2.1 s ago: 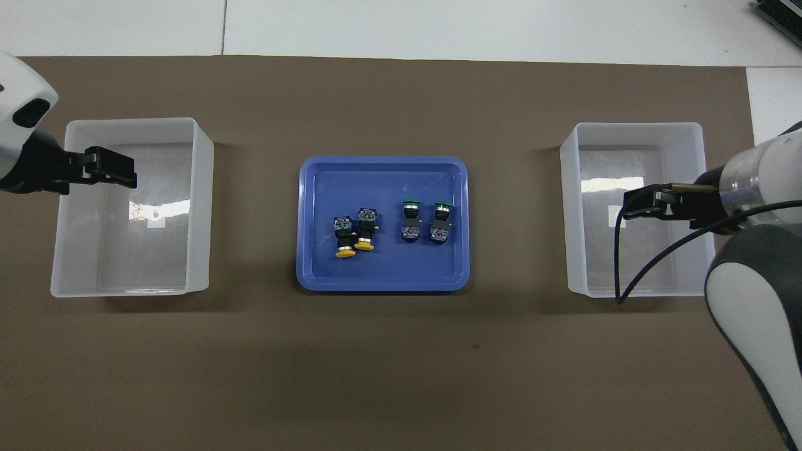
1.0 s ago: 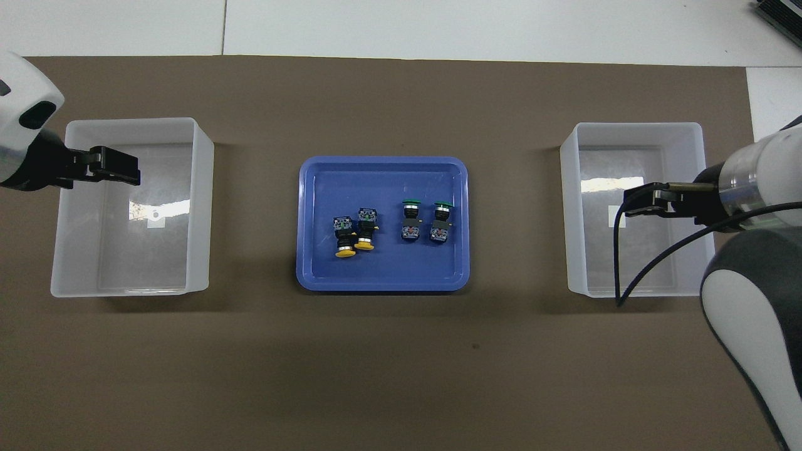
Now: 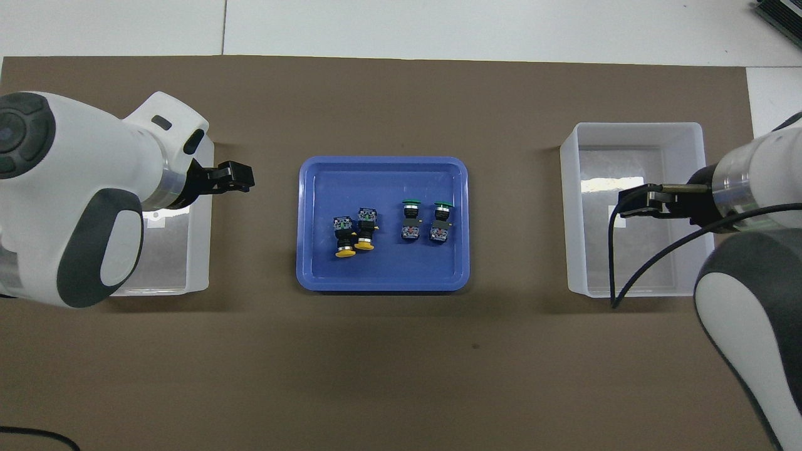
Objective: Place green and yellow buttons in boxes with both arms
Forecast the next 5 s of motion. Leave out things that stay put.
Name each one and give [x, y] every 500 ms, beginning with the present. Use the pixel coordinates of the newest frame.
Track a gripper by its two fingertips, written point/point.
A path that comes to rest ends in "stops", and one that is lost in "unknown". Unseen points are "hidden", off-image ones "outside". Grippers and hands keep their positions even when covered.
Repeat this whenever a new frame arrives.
yellow push button: [345, 237] [345, 237] [345, 237] [345, 237] [345, 237] [346, 237] [346, 235] [347, 231] [332, 212] [284, 178] [224, 170]
robot's left gripper: [243, 184]/[189, 196] [292, 188]/[241, 202] [313, 202]/[265, 215] [341, 227]/[295, 238] [355, 234]/[313, 245] [357, 235]/[324, 244] [352, 238]/[333, 243] [350, 237]/[335, 241] [338, 214]/[323, 219] [290, 178]/[274, 184] [224, 175]/[207, 179]
robot's right gripper: [691, 217]/[626, 210] [691, 217]/[626, 210] [691, 217]/[626, 210] [691, 217]/[626, 210] [689, 217]/[624, 211] [688, 215]/[624, 209] [632, 204]/[571, 203] [553, 194]/[501, 193] [492, 204]/[444, 202] [463, 212]/[418, 212] [460, 214]/[417, 212]

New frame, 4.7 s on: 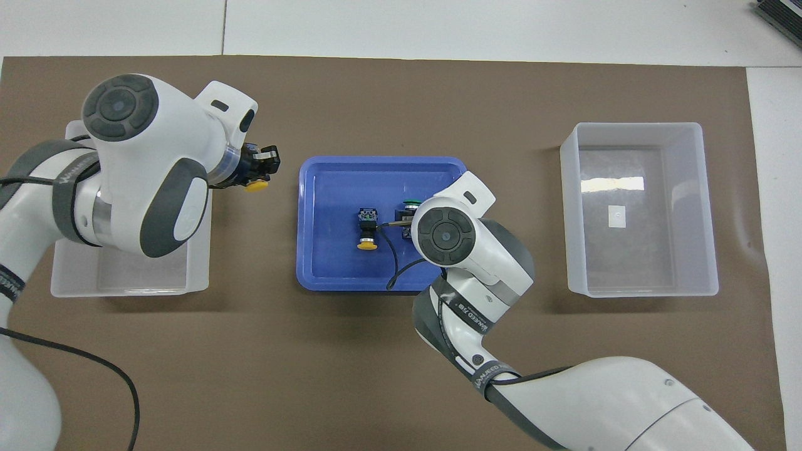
yellow push button: [257, 168] [201, 172] [159, 182] [152, 204] [166, 225] [174, 233] [175, 235] [175, 236] [175, 236] hidden hidden
green push button: hidden hidden hidden hidden hidden hidden [574, 162] [618, 166] [640, 182] [632, 184] [629, 187]
robot's left gripper: [264, 174]/[247, 179] [204, 178]/[186, 180] [170, 190]/[152, 192] [162, 213]/[145, 214] [177, 233]/[161, 233] [178, 238]/[160, 238] [180, 237]/[151, 237] [144, 214]/[119, 214] [171, 206]/[153, 208] [253, 204]/[235, 209] [312, 213]/[290, 219]
robot's right gripper: [461, 215]/[417, 214] [460, 212]/[416, 210] [462, 211]/[419, 208] [457, 211]/[424, 209] [452, 218]/[425, 217] [463, 203]/[443, 201] [571, 161]/[548, 161] [632, 160]/[610, 164] [653, 177]/[632, 180] [641, 178]/[622, 181] [661, 171]/[617, 177]

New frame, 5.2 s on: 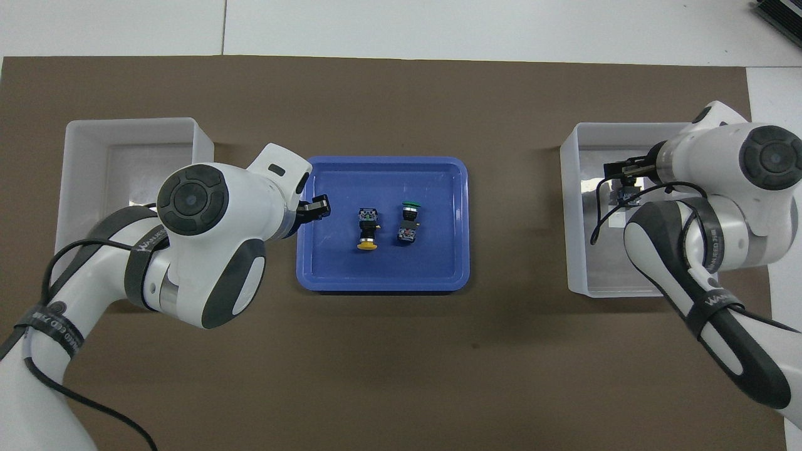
yellow push button: [367, 229] [367, 229] [367, 229] hidden hidden [349, 219] [289, 191] [203, 193] [129, 205] [91, 219] [116, 226]
green push button: [409, 223] [409, 223] [409, 223] [409, 223] [409, 223] [409, 223] [409, 223] [415, 218] [510, 189] [622, 177] [635, 172]
robot's left gripper: [316, 212]/[292, 220] [353, 218]/[319, 229] [378, 228]/[340, 240] [380, 232]/[349, 241] [372, 234]/[358, 238] [349, 219]/[334, 224] [289, 190]/[273, 196] [211, 198]/[193, 201] [117, 221]/[97, 221] [101, 227]/[83, 227] [127, 232]/[110, 232]
robot's right gripper: [661, 161]/[612, 169] [575, 158]/[526, 161] [514, 177]/[465, 176] [486, 184]/[439, 181] [459, 197]/[414, 193] [442, 210]/[398, 205] [429, 227]/[387, 223] [422, 227]/[404, 225] [526, 194]/[505, 190] [632, 187]/[609, 188] [645, 179]/[624, 182]

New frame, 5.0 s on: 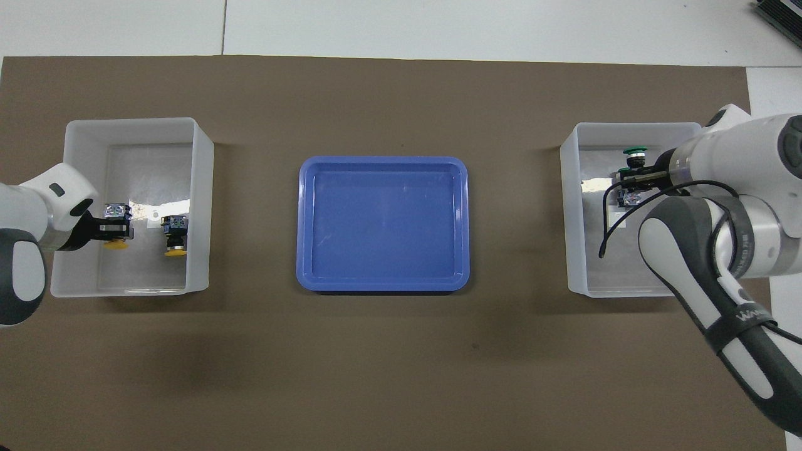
yellow push button: [115, 225] [139, 233] stops
green push button: [635, 172] [617, 173] [613, 173] stops
robot's left gripper: [127, 231]/[109, 232] [149, 235]/[125, 236] [127, 218]/[98, 219] [75, 206]/[43, 207] [63, 214]/[27, 213] [94, 210]/[53, 209] [93, 211]/[24, 208] [95, 205]/[27, 202] stops
robot's right gripper: [646, 179]/[625, 182] [626, 179]/[607, 182] [625, 181]/[606, 183] [639, 180]/[599, 184] [673, 173]/[624, 177] [678, 185]/[618, 185] [683, 191]/[618, 187] [702, 204]/[635, 200] [708, 204]/[640, 199] [723, 204]/[655, 197] [713, 200]/[646, 194]

